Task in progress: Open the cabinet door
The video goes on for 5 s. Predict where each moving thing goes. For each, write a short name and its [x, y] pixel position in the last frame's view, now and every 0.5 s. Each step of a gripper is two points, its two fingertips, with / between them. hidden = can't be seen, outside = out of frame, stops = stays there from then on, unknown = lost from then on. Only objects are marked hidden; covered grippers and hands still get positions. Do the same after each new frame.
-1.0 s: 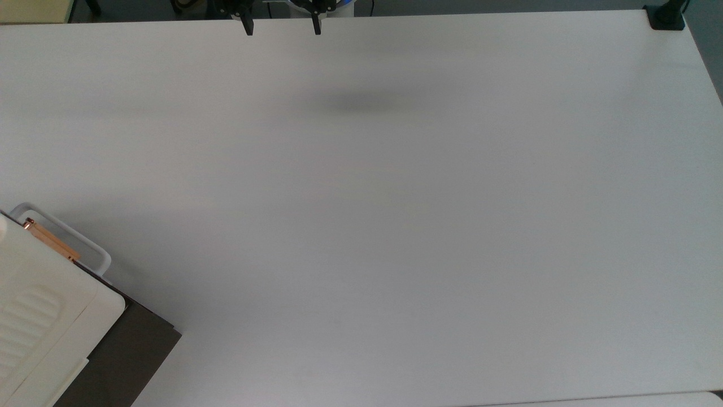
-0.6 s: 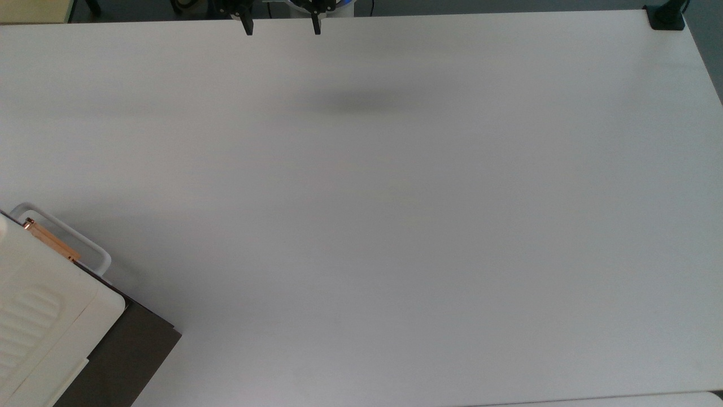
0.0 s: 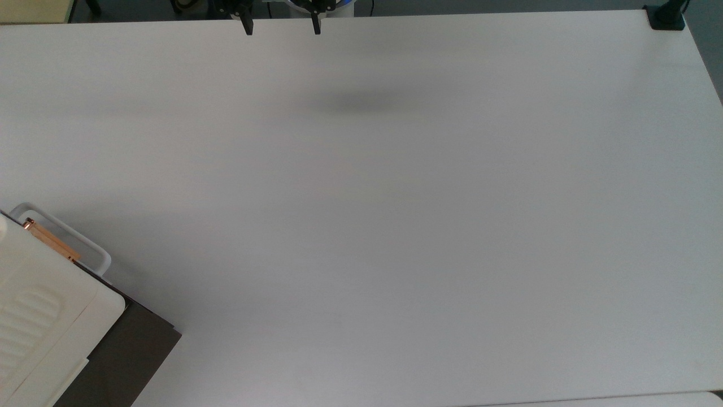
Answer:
gripper: [254, 34]/[316, 32] [252, 38]/[314, 36] [216, 102]/[285, 104] [116, 155]/[188, 167] [41, 183]/[110, 203] [14, 188]/[81, 212] [2, 204]/[68, 229] [2, 213]/[60, 239] [3, 221]/[47, 241] [30, 235]/[46, 242] [34, 235]/[45, 240]

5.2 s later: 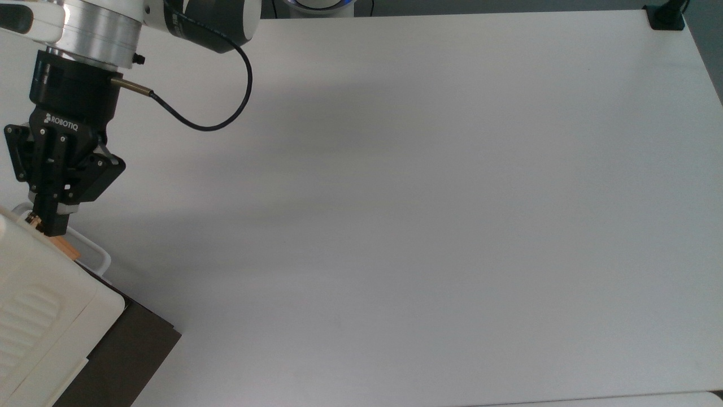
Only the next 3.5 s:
cream cabinet door with copper handle: [44, 235] [52, 206] [56, 173] [60, 145] [60, 135] [61, 127] [61, 123] [61, 119]
gripper: [39, 231]/[51, 236] [71, 198]/[82, 202] [110, 175]/[140, 186] [102, 86]/[160, 95] [151, 26]/[210, 28] [238, 3]/outside [245, 19]/[309, 15] [236, 18]/[300, 17]

